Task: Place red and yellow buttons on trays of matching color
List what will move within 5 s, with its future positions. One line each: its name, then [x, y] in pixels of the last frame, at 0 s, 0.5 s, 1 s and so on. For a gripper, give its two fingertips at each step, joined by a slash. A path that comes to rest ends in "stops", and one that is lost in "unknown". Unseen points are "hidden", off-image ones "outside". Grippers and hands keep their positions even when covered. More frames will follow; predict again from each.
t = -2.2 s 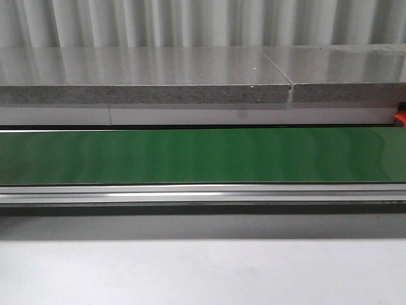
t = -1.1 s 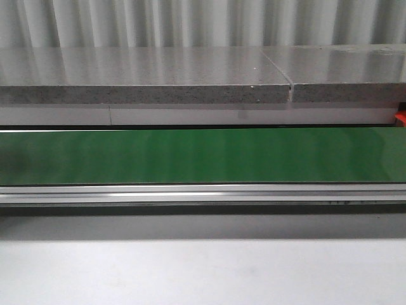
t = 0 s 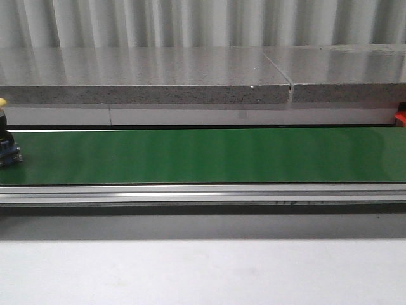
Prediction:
yellow push button: [4, 135] [18, 133] [37, 133] [57, 132] [79, 132] [101, 132] [120, 132] [140, 132] [160, 132] [181, 131] [202, 131]

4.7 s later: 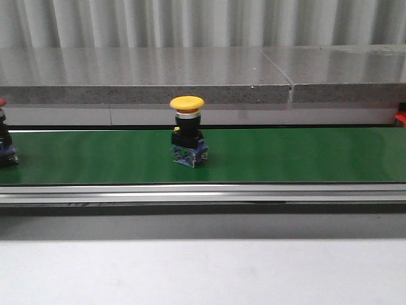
yellow push button: [188, 131] [211, 131] [231, 130] [254, 130] [276, 131] [296, 131] hidden hidden hidden hidden hidden
red push button: [3, 135] [18, 133] [37, 132] [59, 132] [81, 132] [101, 132] [123, 131] [145, 131] [166, 131] [189, 131] [210, 131]
robot's right gripper: outside outside outside outside [294, 112]/[337, 102] [274, 130]/[301, 124] [337, 70]/[360, 69] outside stops

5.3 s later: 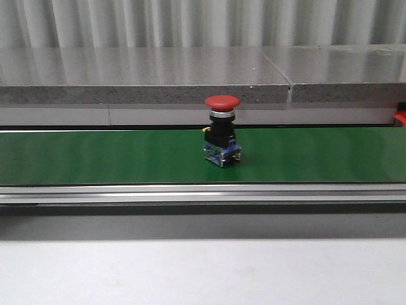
red push button: [222, 130] [245, 130] [269, 130] [293, 130] [317, 130] [335, 130] hidden hidden hidden hidden hidden
robot's right gripper: outside outside outside [396, 91]/outside [326, 129]/[360, 121] [317, 125]/[337, 121] [388, 46]/outside outside outside outside outside

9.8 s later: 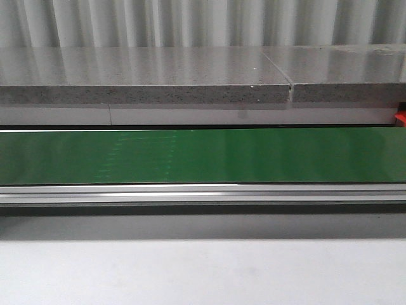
red push button: hidden hidden hidden hidden hidden [2, 145] [6, 130] [23, 129] [43, 128] [62, 128] [81, 128]

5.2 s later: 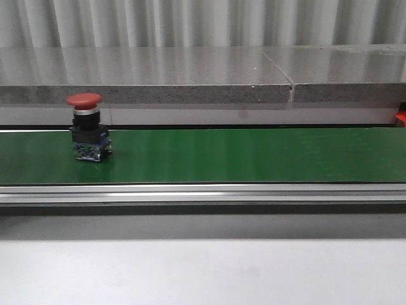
red push button: [89, 128] [110, 127] [130, 127] [150, 127] [171, 127] [191, 127] [211, 126] [233, 119] [255, 102] hidden hidden
yellow push button: hidden hidden hidden hidden [19, 133] [39, 133] [60, 133] [81, 133] [100, 132] [120, 132] [136, 132]
robot's right gripper: outside outside outside outside outside outside [345, 64]/[386, 65] [231, 106]/[265, 101] [235, 108]/[253, 105] outside outside

